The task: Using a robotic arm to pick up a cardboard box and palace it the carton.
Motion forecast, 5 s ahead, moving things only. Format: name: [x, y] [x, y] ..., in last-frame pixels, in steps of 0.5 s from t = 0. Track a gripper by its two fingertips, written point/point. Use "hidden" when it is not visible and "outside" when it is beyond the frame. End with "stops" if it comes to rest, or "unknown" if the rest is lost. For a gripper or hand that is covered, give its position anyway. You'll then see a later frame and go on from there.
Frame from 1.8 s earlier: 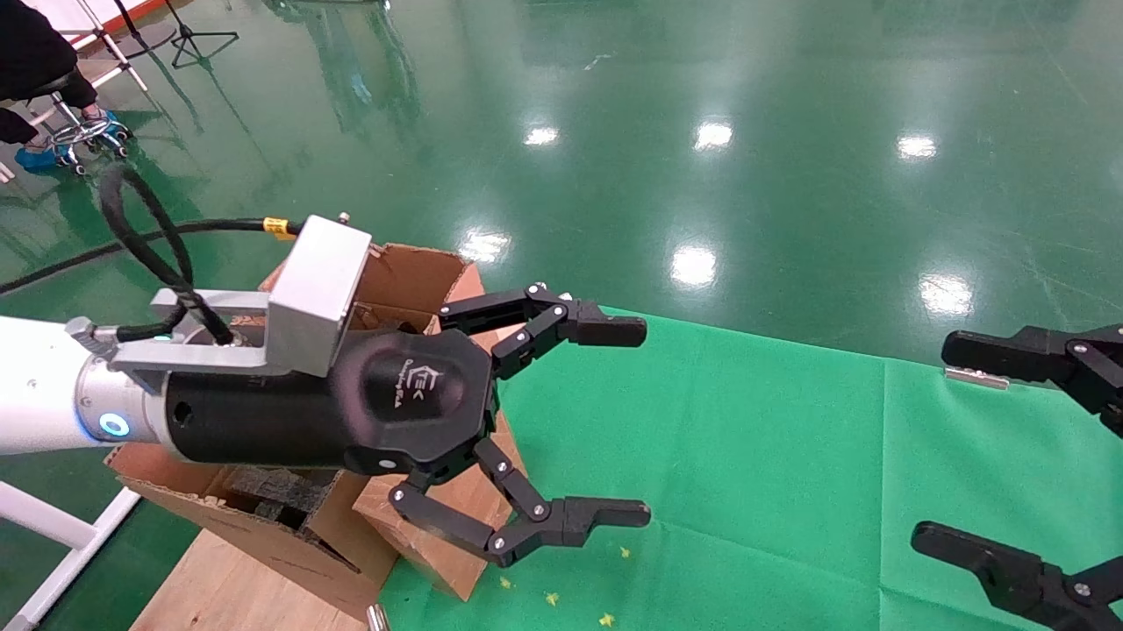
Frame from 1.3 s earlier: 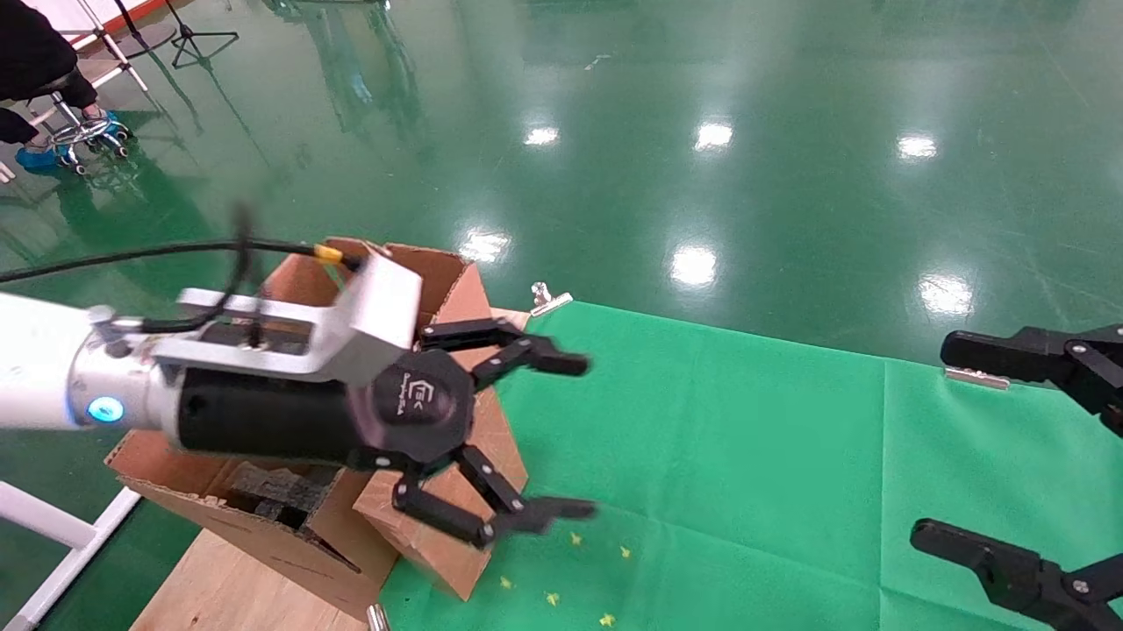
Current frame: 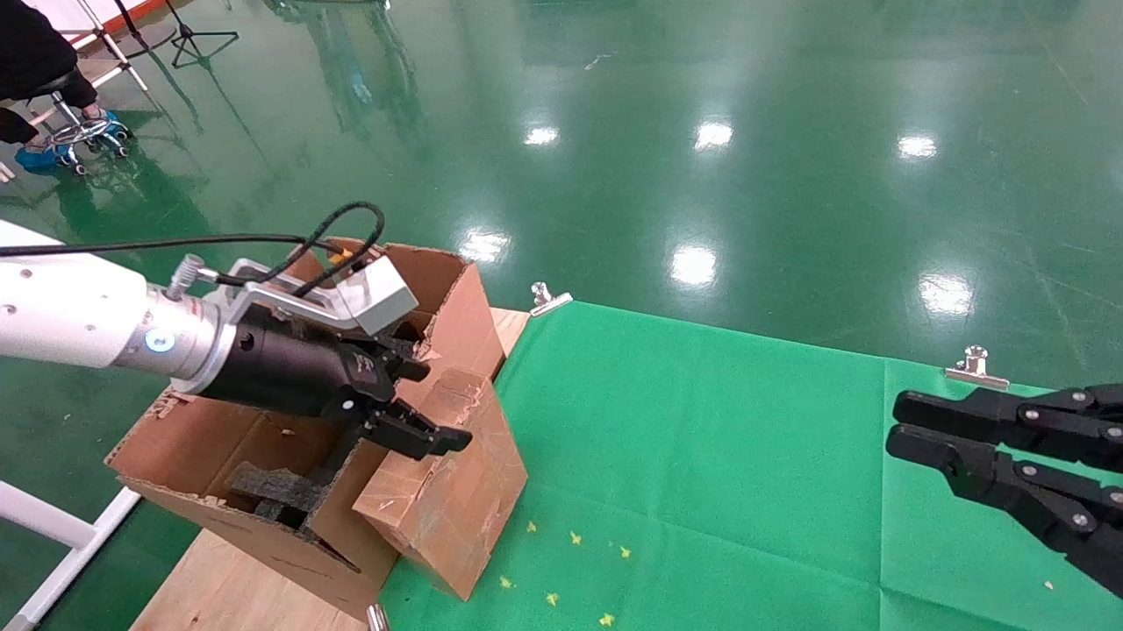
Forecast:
small taped cardboard box: [440, 477] [440, 477] [440, 477] [423, 424] [378, 293] [333, 161] [308, 243] [283, 325] [265, 392] [276, 400] [286, 408]
robot's left gripper: [466, 436]/[439, 377] [463, 475]/[437, 416] [462, 477]/[437, 419] [463, 471]/[442, 423] [464, 411]/[452, 388] [340, 190]/[332, 182] [238, 261]/[231, 257] [241, 329]/[234, 326] [264, 369]/[257, 366] [286, 395]/[281, 393] [288, 397]/[278, 391]
robot's right gripper: [1067, 498]/[1073, 454] [1066, 479]/[1068, 469] [1066, 482]/[1069, 466] [1070, 511]/[1079, 444] [1094, 561]/[1110, 415] [1117, 592]/outside stops

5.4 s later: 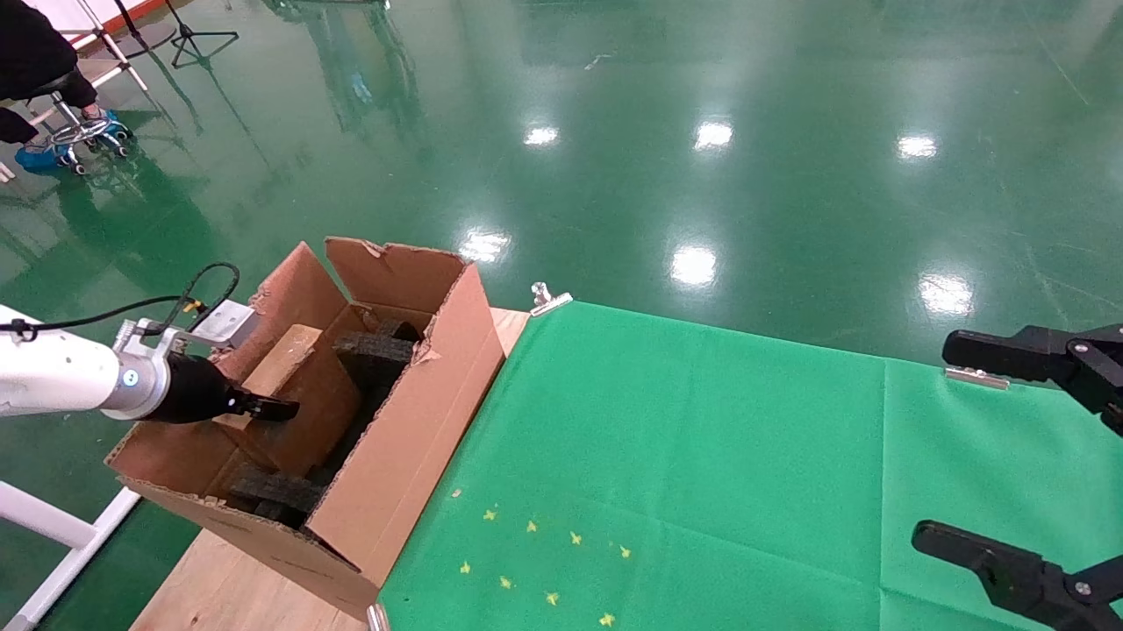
small taped cardboard box: [295, 414] [330, 461] [330, 461] [330, 461] [330, 461] [330, 461] [330, 461] hidden hidden hidden hidden
robot's left gripper: [292, 401]/[270, 390] [295, 383]/[254, 363] [261, 264]/[203, 247] [272, 242]/[215, 224] [382, 257]/[337, 230] [488, 290]/[454, 246] [582, 359]/[560, 279] [638, 491]/[637, 343] [641, 514]/[644, 353] [640, 502]/[640, 347] [639, 499]/[639, 346]

